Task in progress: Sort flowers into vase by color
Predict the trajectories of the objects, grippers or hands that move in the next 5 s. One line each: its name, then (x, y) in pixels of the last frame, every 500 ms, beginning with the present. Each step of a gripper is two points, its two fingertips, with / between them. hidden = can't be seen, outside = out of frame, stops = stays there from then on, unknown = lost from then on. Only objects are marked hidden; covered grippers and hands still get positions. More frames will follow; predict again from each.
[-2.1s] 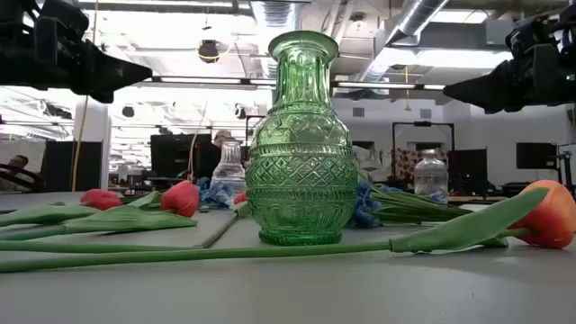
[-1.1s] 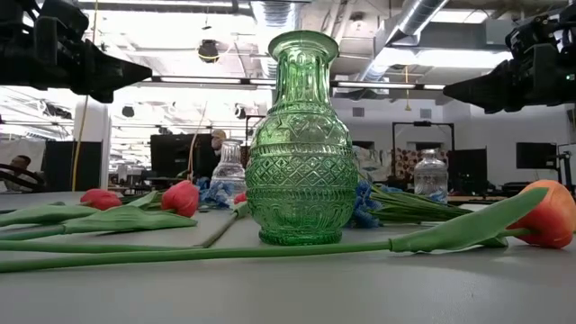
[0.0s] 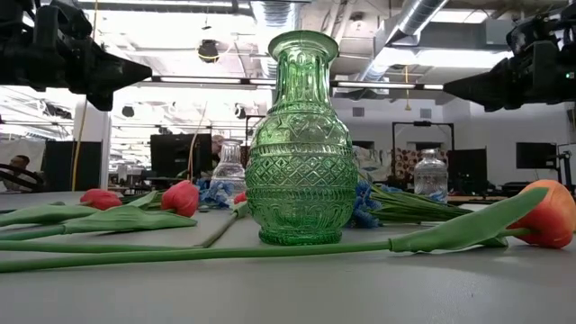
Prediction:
blue flower bunch: (176, 196) (176, 196) (176, 196) (176, 196) (176, 196) (176, 196) (173, 193) (166, 188) (180, 167) (236, 103) (246, 83)
robot's left gripper: (150, 75)/(150, 75) (153, 80)/(152, 79) (155, 101)/(159, 87) (161, 139)/(169, 133) (162, 176)/(170, 176) (165, 209)/(171, 211) (180, 199)/(181, 199) (172, 193)/(172, 192) (191, 166)/(191, 166) (255, 99)/(255, 99) (283, 33)/(283, 33)

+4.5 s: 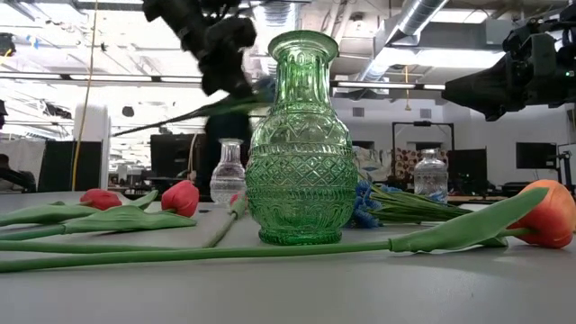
blue flower bunch: (236, 103) (246, 83) (256, 63) (262, 51) (255, 72) (246, 90) (227, 96) (222, 95) stops
robot's left gripper: (255, 99)/(255, 99) (283, 33)/(283, 33) (274, 39)/(274, 39) (262, 58)/(262, 58) (257, 74)/(259, 73) (236, 81)/(242, 79) (210, 86)/(214, 85) (194, 92)/(197, 91) (174, 88)/(174, 81) (191, 99)/(189, 89) (188, 100)/(185, 90)
robot's right gripper: (444, 92)/(440, 100) (444, 92)/(440, 100) (444, 92)/(440, 100) (444, 92)/(440, 100) (444, 92)/(440, 100) (444, 92)/(440, 100) (443, 88)/(440, 96) (442, 77)/(441, 87) (429, 72)/(429, 82) (393, 62)/(396, 70) (377, 100)/(382, 105)

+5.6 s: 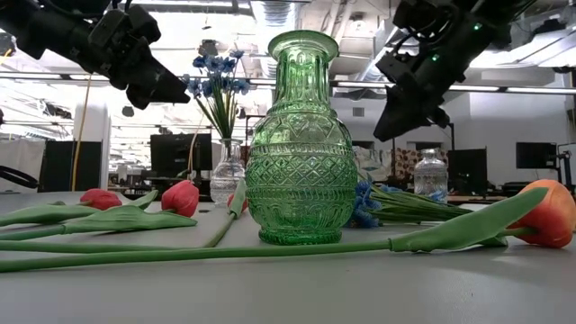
blue flower bunch: (396, 202) (396, 202) (396, 202) (396, 202) (396, 202) (395, 202) (386, 193) (366, 167) (336, 126) (315, 55) (311, 18)
blue flower bunch: (400, 210) (400, 210) (400, 210) (400, 210) (400, 210) (400, 210) (403, 209) (402, 207) (395, 204) (375, 206) (362, 207)
red tulip: hidden hidden hidden hidden hidden hidden hidden hidden (413, 181) (389, 153) hidden
robot's right gripper: (375, 136)/(380, 140) (372, 134)/(378, 138) (369, 134)/(385, 144) (388, 154)/(409, 163) (374, 198)/(395, 203) (379, 214)/(398, 216) (380, 213)/(382, 213) (348, 192)/(349, 193) (335, 125)/(336, 126) (320, 58)/(320, 60) (320, 7)/(320, 9)

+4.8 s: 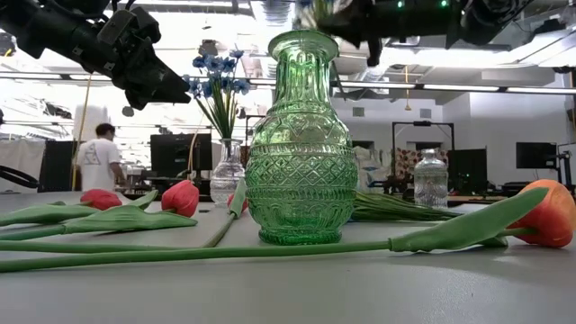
blue flower bunch: (311, 27) (312, 4) (285, 7) (272, 8) (264, 8) (255, 9) (252, 9) (248, 8) (242, 11) (236, 21) (232, 28)
robot's left gripper: (189, 99)/(188, 89) (189, 99)/(188, 89) (190, 96)/(189, 86) (211, 57)/(210, 45) (239, 44)/(241, 32) (259, 36)/(262, 24) (262, 33)/(262, 30) (261, 34)/(262, 33) (247, 34)/(248, 34) (244, 50)/(245, 50) (244, 56)/(244, 56)
robot's right gripper: (319, 25)/(320, 26) outside (283, 17)/(283, 19) (267, 6)/(267, 7) (256, 5)/(257, 7) (251, 11)/(251, 12) (251, 12)/(251, 13) (250, 10)/(251, 16) (250, 29)/(255, 43) (258, 61)/(263, 73) (257, 65)/(263, 77)

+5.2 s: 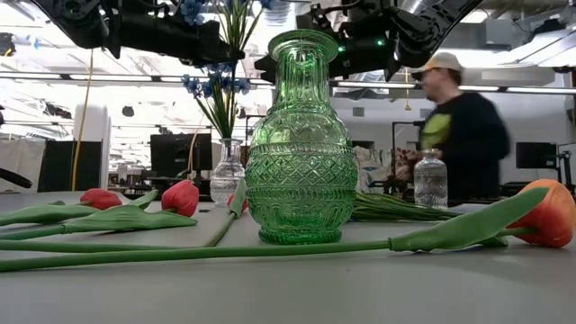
blue flower bunch: (231, 29) (241, 40) (242, 42) (239, 60) (234, 71) (229, 75) (224, 74) (234, 90) stops
robot's left gripper: (244, 57)/(244, 57) (253, 74)/(254, 74) (249, 69)/(250, 69) (245, 90)/(246, 90) (243, 93)/(247, 94) (223, 94)/(230, 95) (215, 99)/(222, 101) (219, 120)/(226, 125) (198, 118)/(206, 123) (184, 124)/(191, 131) (159, 114)/(166, 117)
robot's right gripper: (257, 65)/(263, 77) (257, 66)/(263, 78) (257, 70)/(263, 81) (257, 70)/(263, 81) (258, 70)/(263, 81) (259, 72)/(265, 83) (259, 72)/(265, 83) (259, 71)/(265, 83) (259, 71)/(265, 83) (264, 69)/(270, 81) (294, 52)/(298, 66)

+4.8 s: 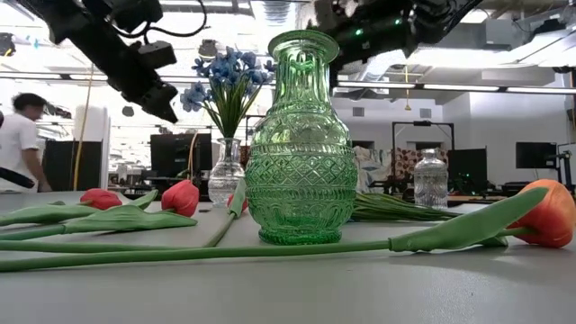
blue flower bunch: (362, 207) (362, 207) (362, 207) (362, 207) (361, 208) (359, 206) (358, 202) (352, 158) (341, 69) (328, 13) (318, 11)
robot's left gripper: (167, 116)/(175, 121) (166, 110)/(171, 104) (173, 104)/(175, 96) (176, 118)/(177, 111) (180, 125)/(181, 119) (180, 125)/(182, 119) (179, 125)/(181, 119) (180, 125)/(182, 119) (180, 124)/(183, 118) (184, 119)/(187, 113) (187, 115)/(191, 109)
robot's right gripper: (276, 59)/(281, 72) (324, 48)/(326, 65) (388, 113)/(384, 128) (403, 192)/(401, 196) (380, 217)/(383, 218) (378, 217)/(380, 218) (383, 218)/(384, 219) (367, 170)/(368, 171) (347, 76)/(348, 78) (332, 23)/(333, 25) (314, 31)/(315, 33)

